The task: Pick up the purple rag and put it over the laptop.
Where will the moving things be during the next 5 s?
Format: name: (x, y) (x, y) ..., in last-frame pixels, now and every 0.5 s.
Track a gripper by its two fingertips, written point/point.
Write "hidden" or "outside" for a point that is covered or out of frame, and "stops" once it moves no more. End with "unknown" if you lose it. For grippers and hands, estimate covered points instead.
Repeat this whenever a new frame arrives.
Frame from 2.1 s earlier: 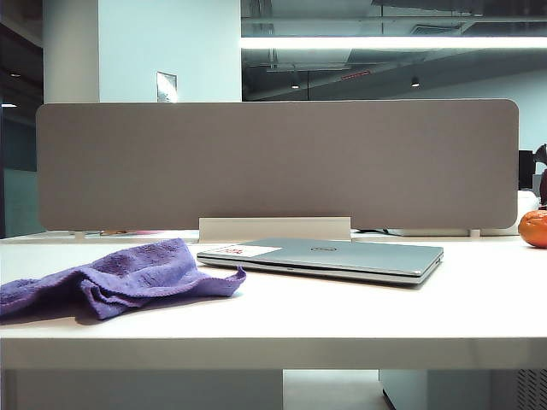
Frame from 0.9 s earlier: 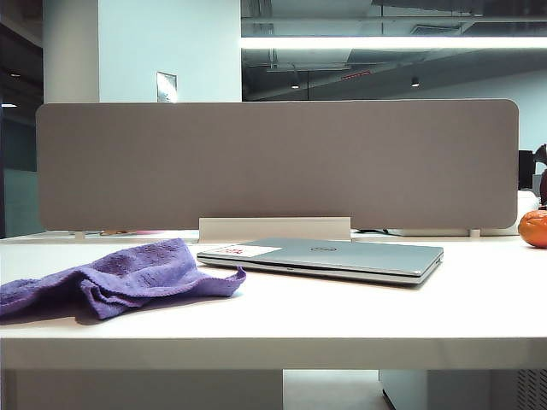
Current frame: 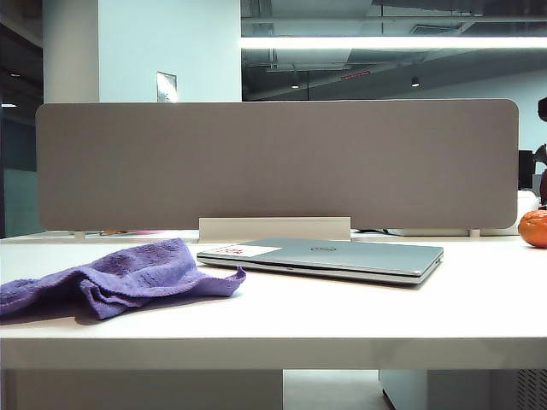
purple rag: (122, 279) (122, 279) (122, 279) (122, 279) (122, 279) (122, 279) (122, 283) (137, 280) (170, 262) (221, 189) (258, 188)
robot's left gripper: outside outside outside (61, 174)/(62, 173) (94, 214)/(112, 211) (136, 237)/(187, 228) (129, 273)/(184, 264) (158, 283)/(174, 281) (211, 252)/(213, 252) (253, 154)/(254, 154) (276, 154)/(277, 154)

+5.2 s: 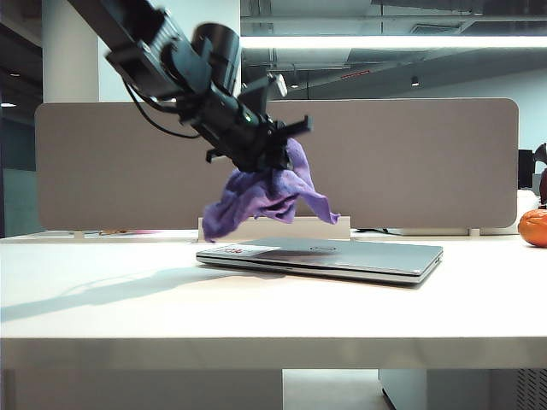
purple rag: (268, 193) (287, 218) (296, 230) (302, 240) stops
robot's left gripper: (287, 165)/(288, 165) (309, 191)/(310, 191) (297, 200)/(324, 193) (293, 200)/(336, 187) (302, 153)/(330, 142) (295, 124)/(295, 123) (235, 111)/(236, 111) (199, 85)/(200, 85) (163, 63)/(164, 63) (109, 39)/(110, 39) (39, 22)/(40, 21)

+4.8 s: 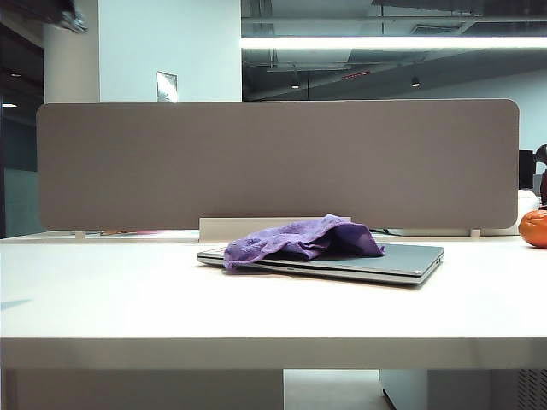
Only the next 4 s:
robot's left gripper: (79, 29)/(80, 28) outside outside outside outside outside outside stops

